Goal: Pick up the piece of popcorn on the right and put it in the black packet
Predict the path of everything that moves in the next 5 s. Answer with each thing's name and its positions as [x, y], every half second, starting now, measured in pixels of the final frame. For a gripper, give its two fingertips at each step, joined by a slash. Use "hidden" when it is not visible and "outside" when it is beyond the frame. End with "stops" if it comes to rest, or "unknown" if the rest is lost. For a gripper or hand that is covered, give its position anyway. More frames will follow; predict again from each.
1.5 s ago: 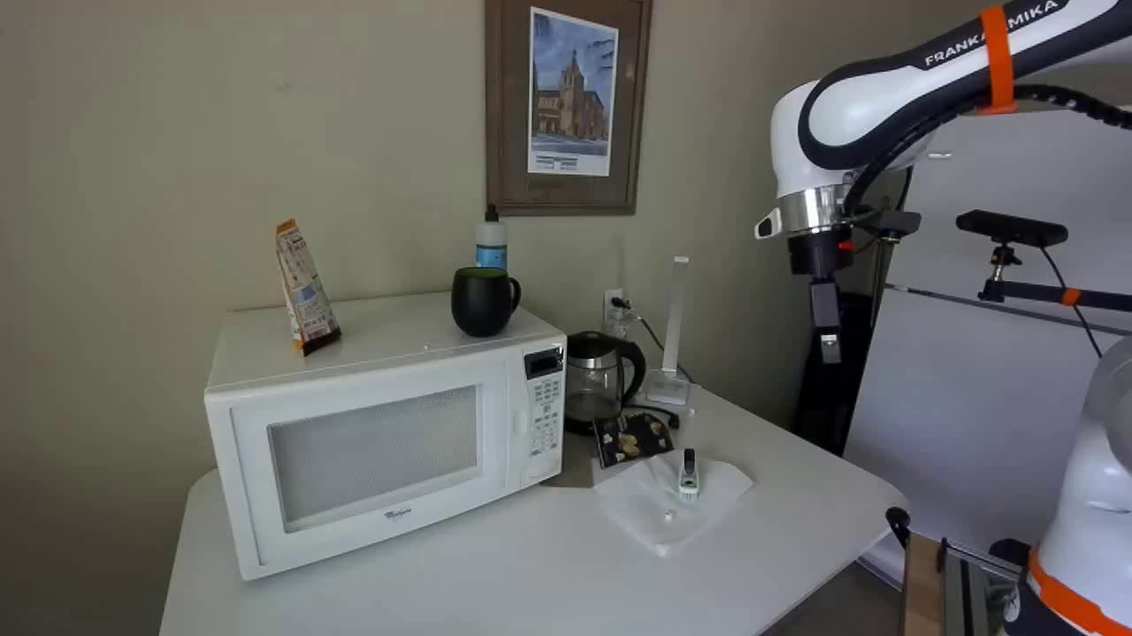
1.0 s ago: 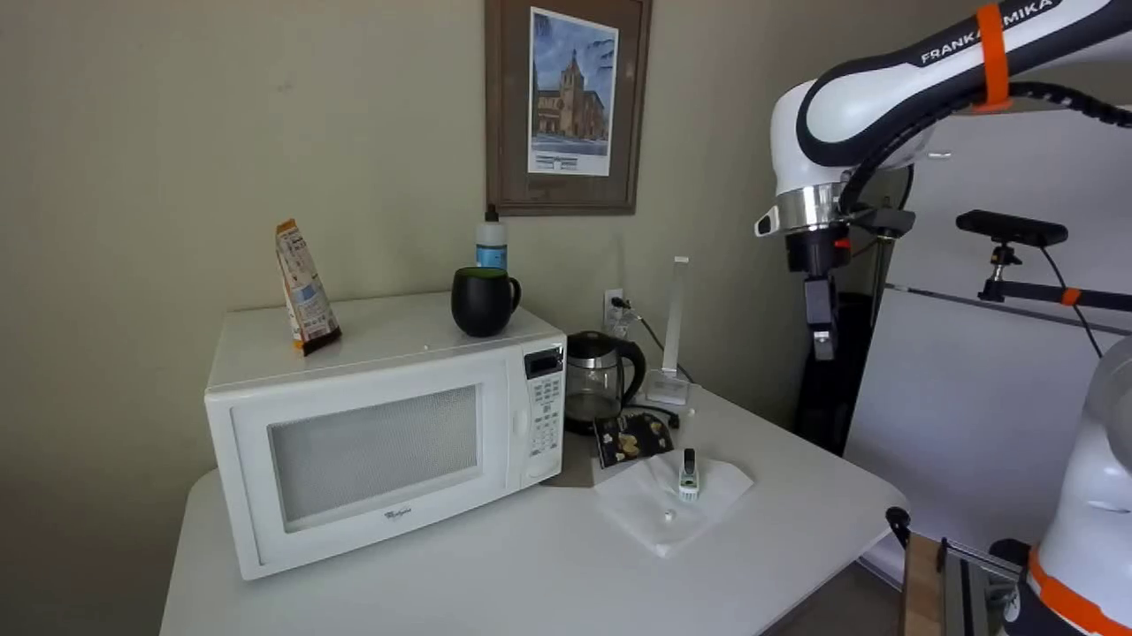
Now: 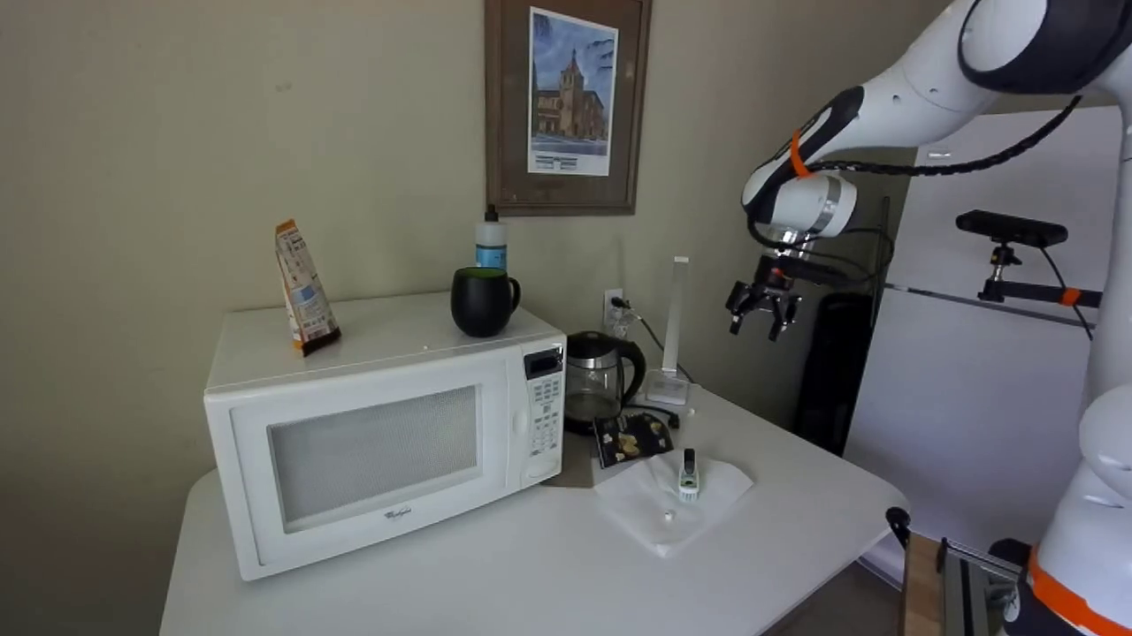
gripper: [771, 341]/[736, 335] [764, 343]/[727, 336] [759, 340]/[721, 332] [738, 366]/[702, 356] [738, 391]/[703, 382] [729, 406]/[696, 396] [720, 412]/[690, 398] [712, 417]/[688, 403] [706, 418]/[692, 408] stops

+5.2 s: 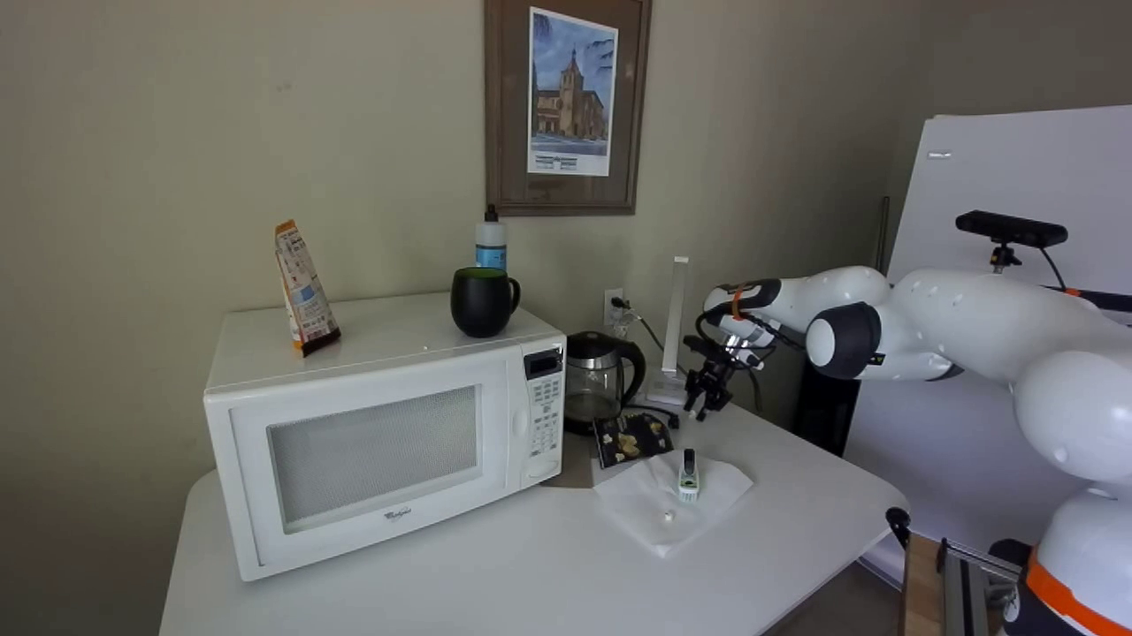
piece of popcorn: [692, 413] [692, 414] [693, 415] [693, 415] [693, 415] [691, 402] [687, 407] [676, 417] [672, 422] stops
gripper: [701, 421]/[688, 412] [701, 423]/[693, 417] [700, 422]/[695, 418] [700, 421]/[696, 418] [699, 420]/[695, 418] [697, 408]/[693, 405] [692, 412]/[687, 410] [689, 416]/[684, 414] [680, 429]/[675, 427] [676, 429]/[672, 426] [667, 433]/[663, 430]

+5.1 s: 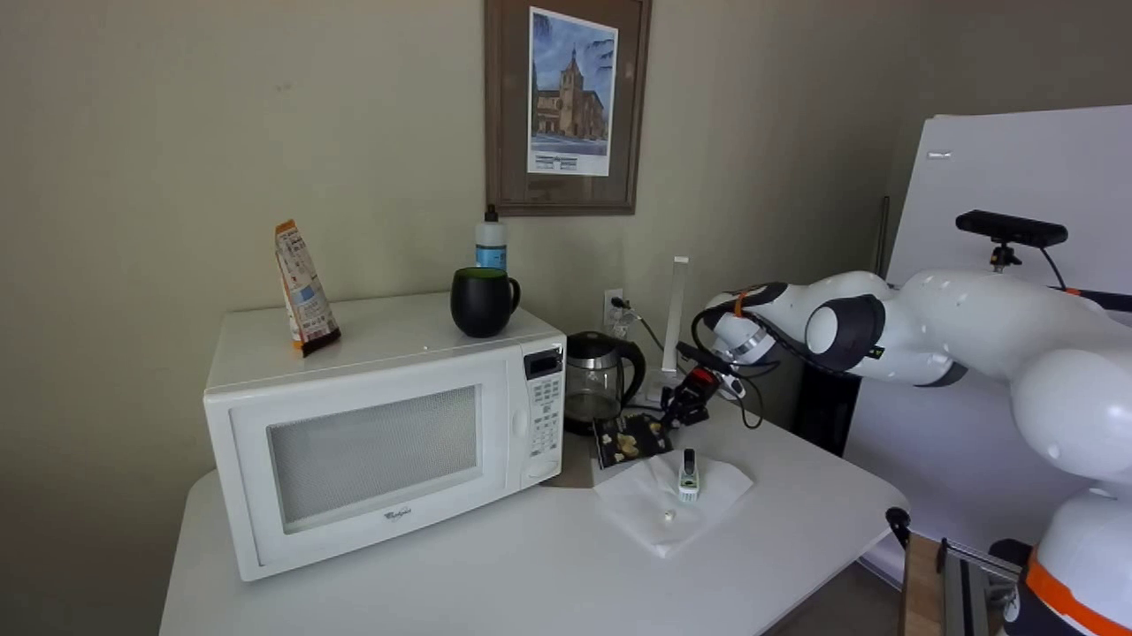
gripper: [666, 434]/[661, 431] [662, 437]/[657, 434] [655, 437]/[651, 434] [658, 440]/[642, 428] [672, 443]/[643, 424] [674, 442]/[650, 426] [664, 438]/[657, 433] [673, 435]/[673, 435] [694, 429]/[694, 429] [693, 418]/[693, 418] [688, 413]/[688, 413]

